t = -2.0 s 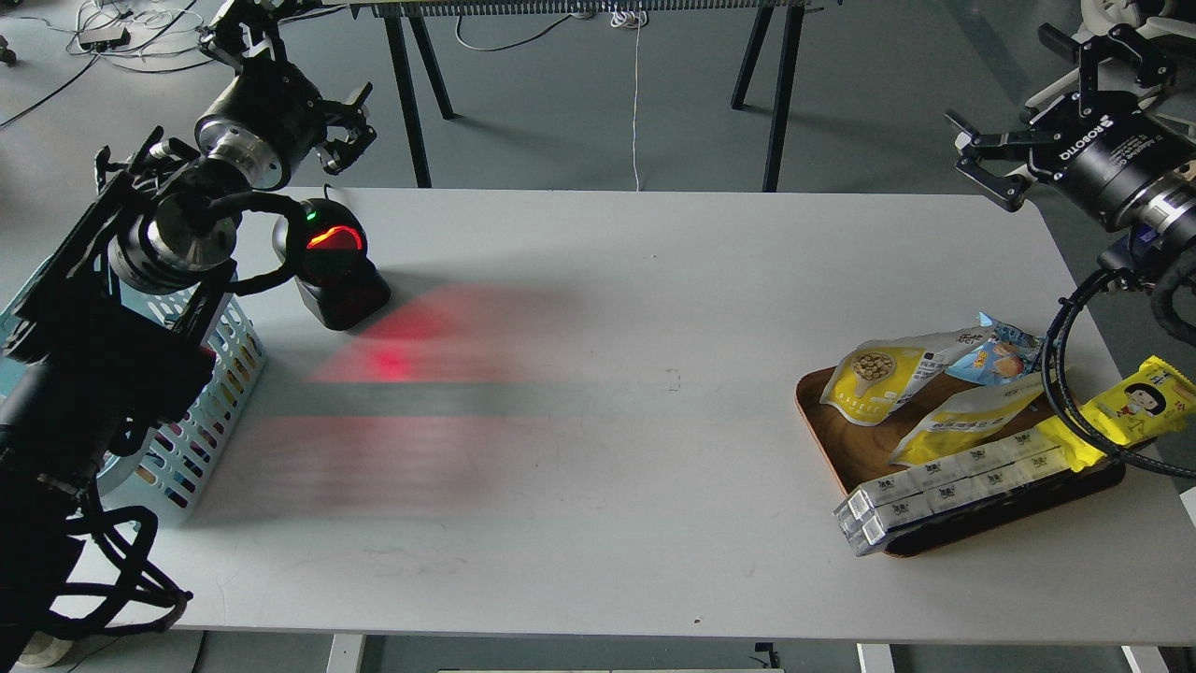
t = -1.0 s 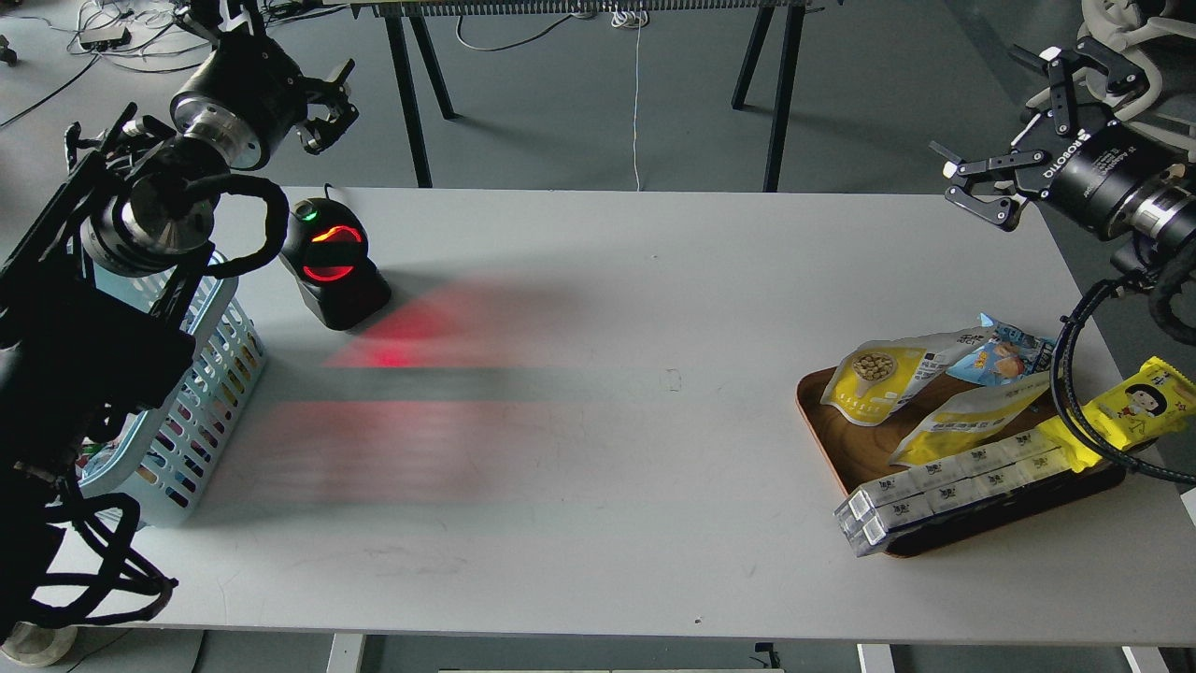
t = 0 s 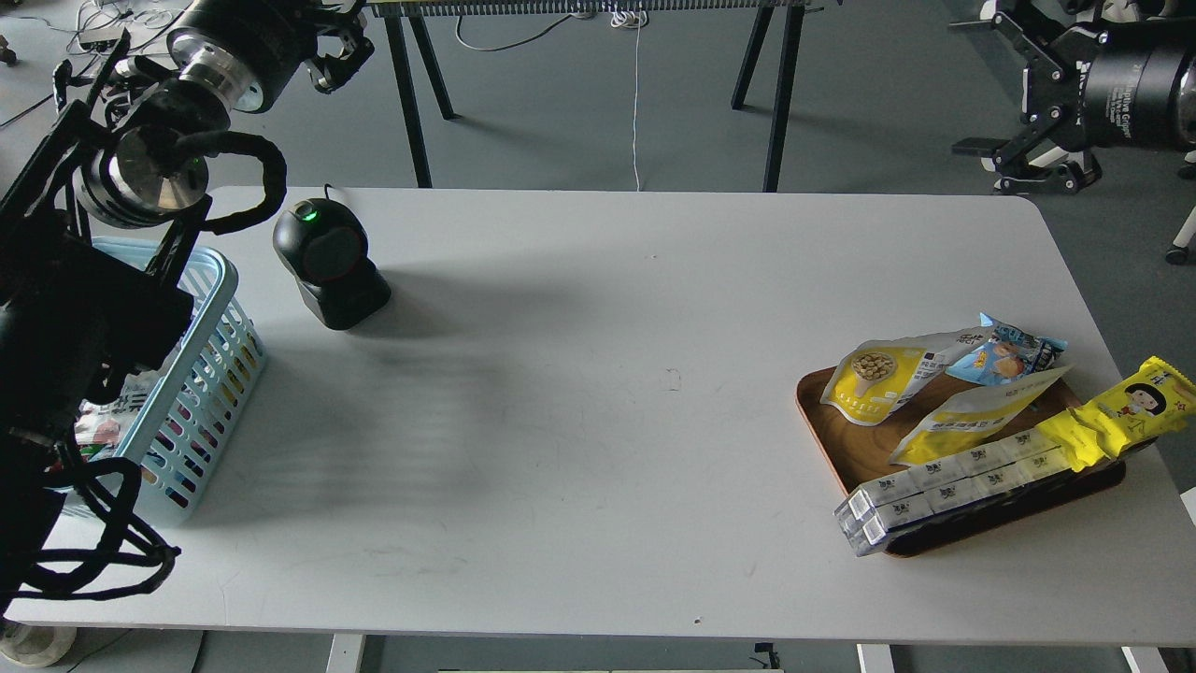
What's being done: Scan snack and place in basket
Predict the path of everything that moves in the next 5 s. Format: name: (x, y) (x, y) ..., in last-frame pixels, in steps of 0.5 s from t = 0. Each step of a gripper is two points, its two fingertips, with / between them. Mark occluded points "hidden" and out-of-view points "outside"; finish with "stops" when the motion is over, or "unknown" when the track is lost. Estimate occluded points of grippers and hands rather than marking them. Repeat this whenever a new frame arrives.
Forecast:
yellow and white snack pouch: (895, 372) (895, 372) (895, 372) (895, 372) (895, 372) (895, 372) (890, 374) (883, 310) (828, 248) (666, 262) (567, 305)
robot's left gripper: outside/(378, 7) outside/(384, 13) outside/(369, 11) outside/(369, 18) outside/(369, 21) outside/(369, 22) outside/(369, 26) outside/(371, 31) outside/(371, 32) outside/(349, 27) outside/(323, 25)
robot's right gripper: (942, 35)/(950, 145) (848, 156)/(928, 224) (885, 206)/(977, 262) (926, 213)/(972, 307) (945, 271)/(980, 358) (935, 297)/(955, 349) (924, 339)/(924, 339) (920, 292)/(920, 293) (878, 185)/(878, 186) (686, 225)/(686, 226) (602, 263)/(602, 264)

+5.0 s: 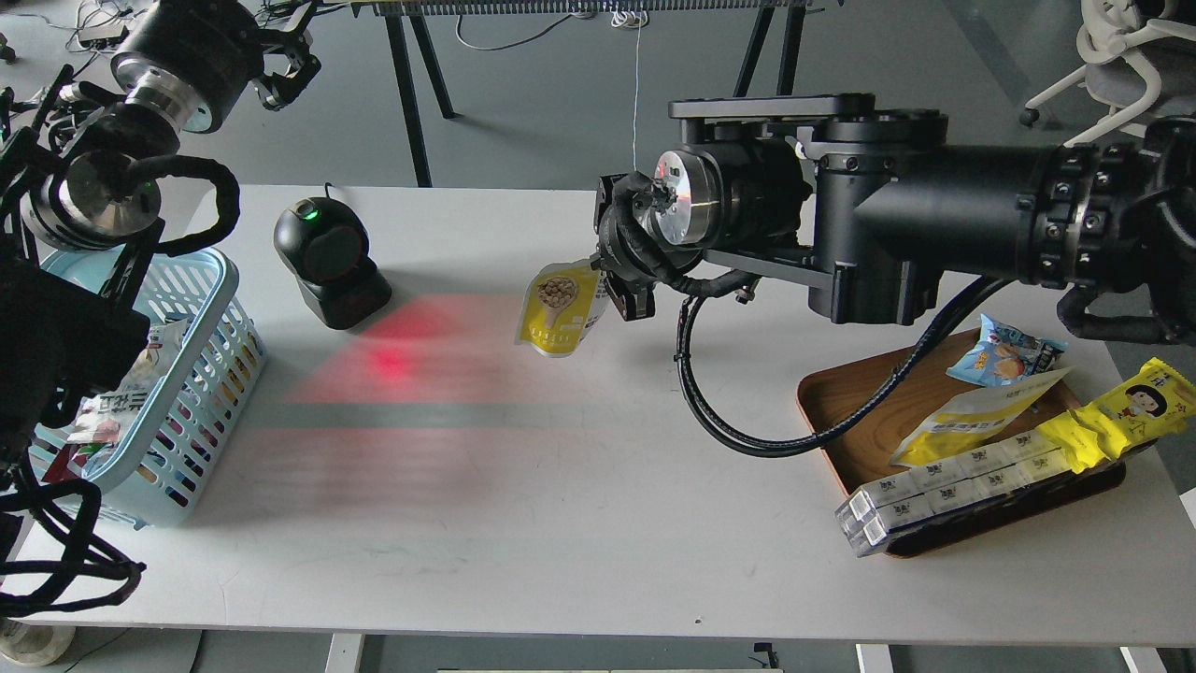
yellow and white snack pouch: (566, 305) (579, 327) (574, 305) stops
robot's left gripper: outside/(323, 24) outside/(326, 25) outside/(326, 27) outside/(316, 30) outside outside outside/(220, 3) (477, 148)/(399, 90) (577, 283)/(520, 219) (593, 293)/(537, 240) (580, 275)/(557, 254)
robot's right gripper: (601, 263)/(601, 264) (615, 291)/(615, 295) (624, 241)/(633, 304) (617, 179)/(636, 251) outside/(816, 67) (1017, 19)/(948, 100) (1031, 68)/(953, 143) (1030, 67)/(950, 145) (1018, 79)/(940, 154) (1016, 78)/(938, 154) (1008, 74)/(930, 149)

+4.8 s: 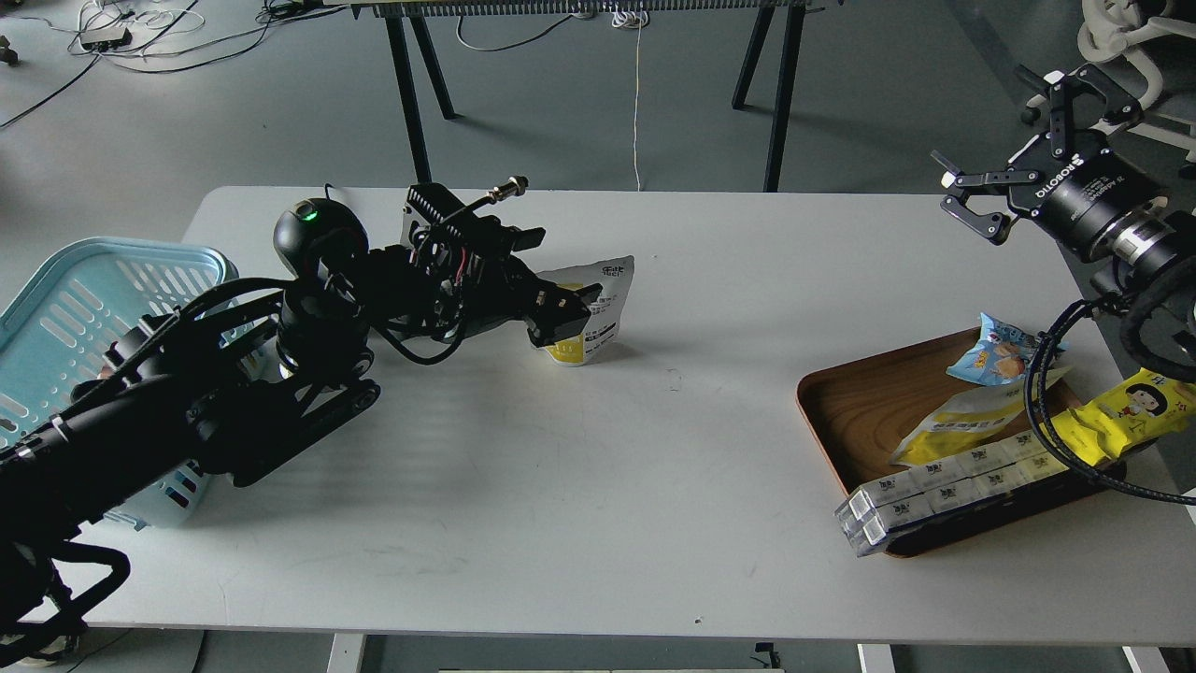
yellow and white snack pouch: (576, 308) (578, 304) (574, 290) (525, 247) (457, 269) (436, 293) (420, 300) (408, 303) (405, 300) (325, 272) (117, 189)
robot's left gripper: (586, 286)/(543, 248) (572, 272)/(567, 267) (571, 277)/(571, 277) (514, 204)/(514, 204) (420, 235)/(420, 235) (410, 264)/(410, 264) (410, 266)/(410, 266) (391, 279)/(391, 279) (387, 265)/(387, 265) (308, 236)/(308, 236) (109, 129)/(109, 129)
robot's right gripper: (1014, 75)/(936, 150) (1004, 71)/(926, 147) (1004, 69)/(926, 145) (1000, 66)/(922, 143) (999, 67)/(921, 144) (1003, 68)/(925, 145) (1000, 69)/(922, 147) (996, 70)/(919, 148) (998, 66)/(921, 144) stops

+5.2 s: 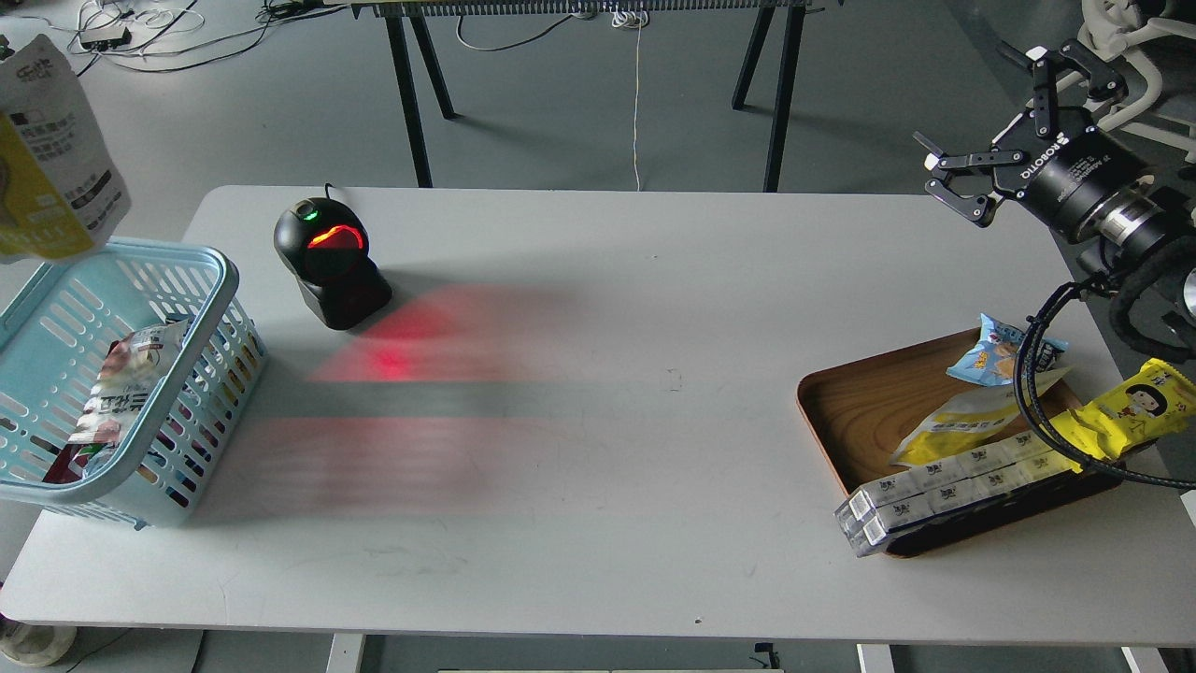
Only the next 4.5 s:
yellow and white snack pouch: (41, 159) (6, 290) (45, 347) (53, 389) (44, 416) stops
robot's left gripper: outside outside outside (21, 362)/(16, 356) (34, 406)/outside outside outside outside/(215, 23) outside/(311, 67) unknown
robot's right gripper: (996, 52)/(918, 132) (979, 51)/(905, 133) (969, 55)/(897, 137) (968, 58)/(897, 141) (969, 60)/(898, 142) (965, 55)/(893, 137) (983, 10)/(906, 97) outside/(916, 85) (1009, 17)/(929, 103) unknown

